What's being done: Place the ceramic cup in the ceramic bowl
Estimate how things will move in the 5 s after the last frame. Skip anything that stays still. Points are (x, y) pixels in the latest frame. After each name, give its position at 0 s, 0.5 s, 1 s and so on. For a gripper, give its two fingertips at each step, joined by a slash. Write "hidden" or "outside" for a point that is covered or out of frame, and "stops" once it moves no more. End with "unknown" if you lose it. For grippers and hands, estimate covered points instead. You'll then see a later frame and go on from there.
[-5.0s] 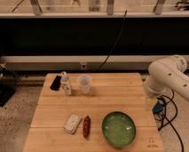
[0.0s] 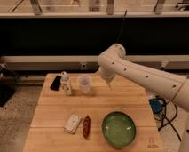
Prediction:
robot's right gripper: (112, 90)/(98, 76) (109, 91)/(94, 79) (107, 93)/(91, 82) (106, 94)/(90, 84) (106, 94)/(89, 86) (106, 95)/(89, 87) (106, 95)/(89, 88) (106, 95)/(89, 88) (106, 95)/(89, 89) (106, 95)/(89, 89) (104, 94)/(88, 88)

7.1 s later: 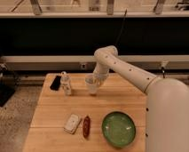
white cup: (92, 84) (94, 84) (98, 85) (104, 86) (108, 90) (112, 94) (117, 100) (121, 105) (123, 108) (123, 111) (121, 118)
robot's right gripper: (97, 88)/(96, 88) (99, 88)/(98, 88) (105, 89)/(103, 88) (110, 91)/(109, 90) (115, 95)/(113, 94) (119, 100)/(118, 99) (123, 105)/(122, 105) (128, 112)/(126, 111) (130, 115)/(128, 114) (132, 118)/(127, 114) (138, 121)/(123, 112)

